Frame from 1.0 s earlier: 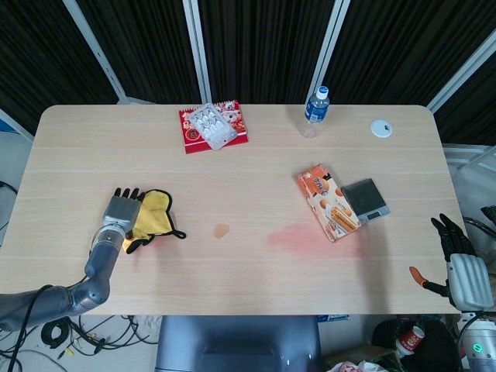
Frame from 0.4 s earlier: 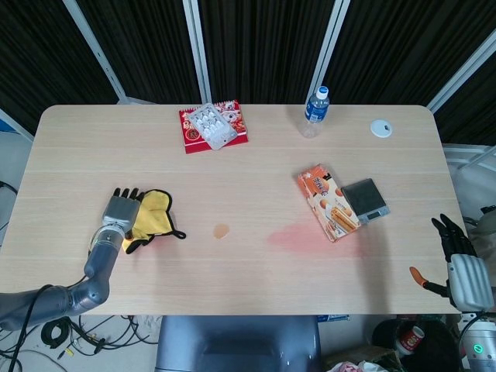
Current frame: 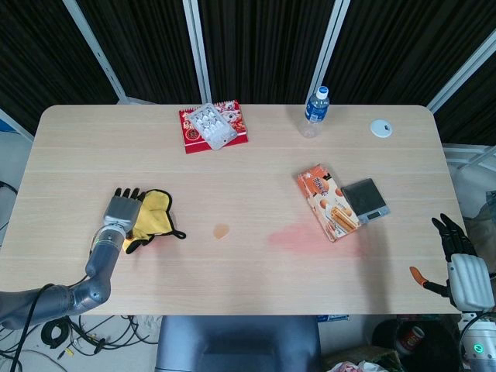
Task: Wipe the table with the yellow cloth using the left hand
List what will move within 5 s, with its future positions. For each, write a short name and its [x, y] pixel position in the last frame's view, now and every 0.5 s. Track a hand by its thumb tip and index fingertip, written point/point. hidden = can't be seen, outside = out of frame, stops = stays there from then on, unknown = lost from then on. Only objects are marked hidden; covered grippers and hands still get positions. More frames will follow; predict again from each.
yellow cloth with black trim: [149, 219] [149, 219] [151, 216] [165, 209] [208, 214] [233, 223] [222, 229] [191, 215] [210, 225] [231, 230] [227, 217]
left robot hand: [136, 218]/[144, 194] [138, 217]/[145, 194] [143, 213]/[147, 201] [156, 207]/[160, 198] [196, 214]/[202, 203] [221, 223]/[229, 212] [216, 229]/[223, 218] [184, 215]/[189, 205] [204, 226]/[211, 216] [229, 231]/[236, 221] [223, 217]/[229, 206]

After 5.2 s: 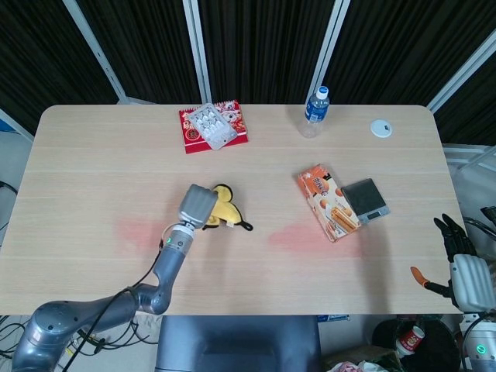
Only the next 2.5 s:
yellow cloth with black trim: [218, 208] [200, 201] [224, 230] [208, 222] [178, 203] [129, 194]
left robot hand: [212, 208]/[216, 197] [193, 201]/[198, 190] [219, 232]/[226, 221] [201, 224]/[208, 212] [171, 203]/[175, 192] [113, 195]/[116, 184]

